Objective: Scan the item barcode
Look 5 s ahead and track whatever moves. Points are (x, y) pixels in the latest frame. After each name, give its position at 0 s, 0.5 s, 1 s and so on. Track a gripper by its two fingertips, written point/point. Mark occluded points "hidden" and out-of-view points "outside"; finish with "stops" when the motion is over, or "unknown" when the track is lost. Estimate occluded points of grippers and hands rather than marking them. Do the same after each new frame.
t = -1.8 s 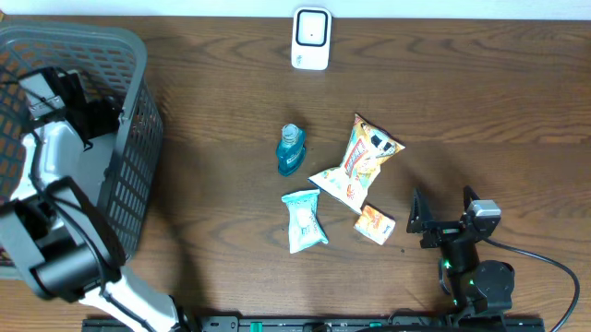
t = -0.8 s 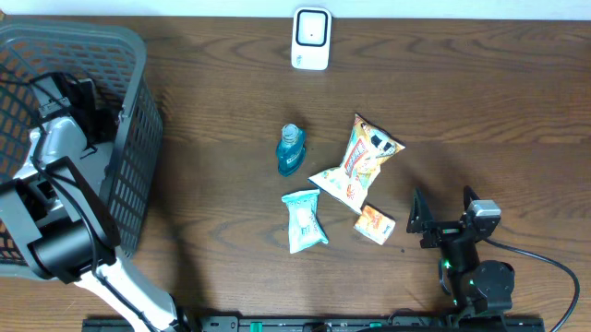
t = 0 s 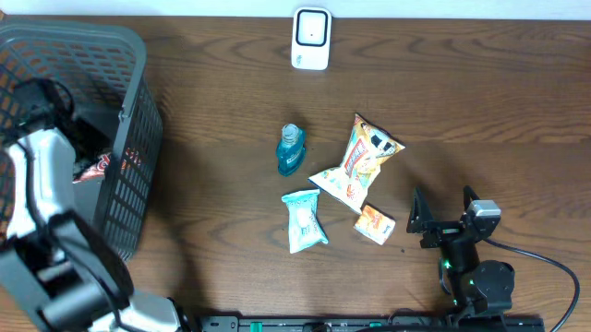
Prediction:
red candy bar: (106, 165) (108, 165) (108, 165) (76, 152) (108, 136) (223, 143) (322, 191) (346, 208) (350, 214) (338, 259) (335, 267)
robot's left gripper: (78, 164)/(95, 144) (85, 179)/(100, 137) (104, 188)/(105, 152) (103, 182)/(103, 180) (36, 133)/(37, 131) (268, 163)/(269, 164) (347, 190)/(348, 191) (346, 202)/(349, 203) (319, 184)/(355, 199) (316, 147)/(363, 168) (212, 58)/(288, 71)

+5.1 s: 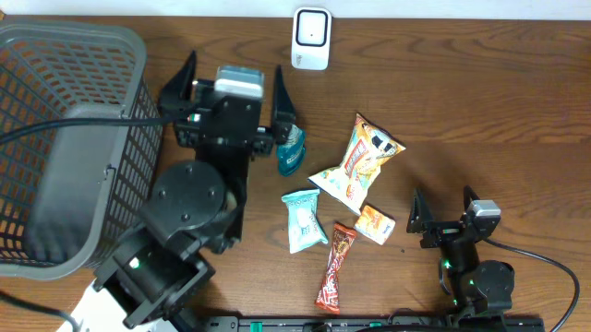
robot's left gripper: (194, 53)/(271, 66) (171, 49)/(235, 72) (137, 119)/(204, 134) (88, 188)/(167, 210) (75, 226)/(160, 249) (28, 265)/(131, 293) (28, 270)/(131, 298) (23, 287)/(128, 315) (28, 282)/(131, 310) stops
robot's right gripper: (416, 189)/(463, 187) (417, 189)/(463, 186) (417, 189)/(463, 186) (416, 189)/(463, 186) (407, 191)/(445, 187) (364, 243)/(376, 224) (362, 250)/(372, 229) (363, 239)/(375, 225) (365, 226)/(376, 252) (375, 229)/(380, 243) (381, 223)/(381, 223)

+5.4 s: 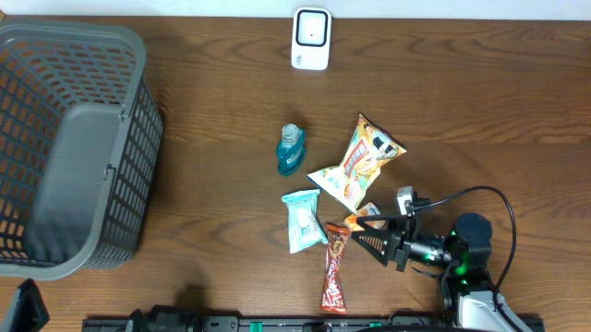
small orange packet: (365, 221) (365, 221) (363, 221) (362, 220) (362, 220) (362, 220) (356, 217) (344, 213) (338, 210) (336, 223) (339, 238)
robot's right gripper: (353, 234)/(357, 222) (362, 225)/(376, 236) (374, 212)/(390, 228) (372, 211)/(390, 226) (369, 215)/(388, 223) (368, 213)/(385, 217) (374, 214)/(374, 214) (354, 199)/(354, 199) (369, 191)/(369, 191) (348, 215)/(348, 215) (345, 232)/(345, 232)

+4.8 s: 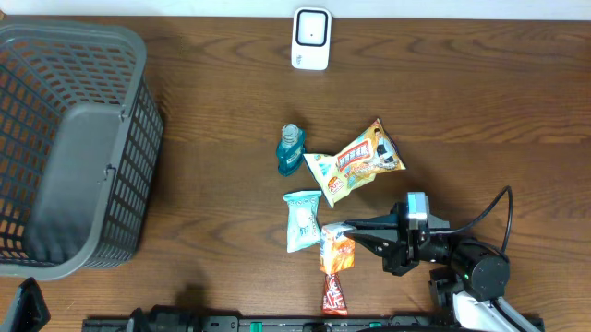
small orange packet: (336, 247) (344, 223) (352, 204) (359, 204) (366, 204) (372, 205) (369, 206) (365, 205) stops
robot's right gripper: (346, 230)/(346, 230) (338, 223)/(338, 223) (373, 189)/(373, 189) (366, 191)/(399, 193) (386, 155)/(427, 167) (404, 177)/(435, 189) (371, 196)/(390, 207) (360, 204)/(373, 212) (367, 194)/(388, 205) (372, 201)/(386, 210) (368, 202)/(378, 209)

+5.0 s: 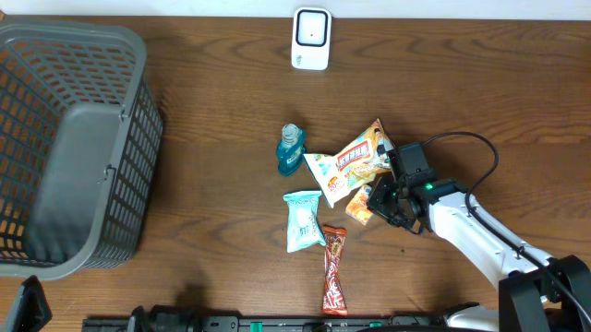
small orange packet: (363, 204) (362, 204) (357, 201) (340, 206) (325, 212) (327, 218) (332, 224) (333, 224) (331, 219) (331, 219) (331, 205)
robot's left gripper: (33, 278)/(134, 305) (33, 278)/(134, 305) (32, 279)/(133, 306) (32, 279)/(133, 307) (32, 279)/(134, 306) (30, 263)/(128, 284) (81, 199)/(116, 195) (127, 191)/(177, 198) (150, 206)/(198, 202) (167, 179)/(216, 186) (183, 199)/(226, 202)
robot's right gripper: (369, 202)/(379, 209) (364, 200)/(376, 207) (363, 201)/(363, 201) (340, 211)/(340, 211) (328, 210)/(328, 210) (328, 213)/(328, 213) (335, 221)/(335, 221) (334, 217)/(334, 217) (333, 214)/(333, 214) (333, 214)/(333, 214) (333, 208)/(333, 208)

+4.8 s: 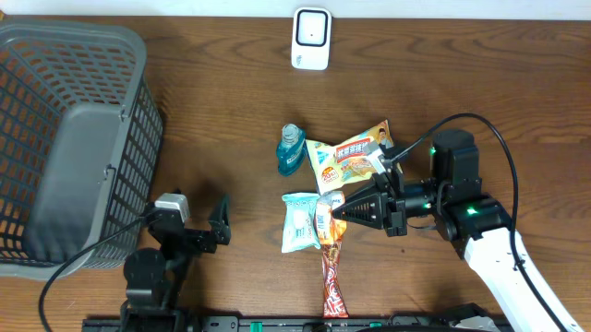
small orange packet: (331, 217) (332, 181) (355, 124) (341, 76) (322, 36) (326, 28) (367, 38) (469, 39) hidden hidden hidden
robot's left gripper: (180, 191)/(224, 195) (186, 207)/(228, 210) stops
robot's right gripper: (333, 211)/(333, 211) (338, 174)/(338, 174) (373, 117)/(373, 117) (340, 48)/(340, 48) (330, 15)/(330, 15) (312, 19)/(312, 19) (363, 28)/(363, 28) (500, 50)/(500, 50) (589, 138)/outside (582, 157)/outside (513, 85)/(527, 133)

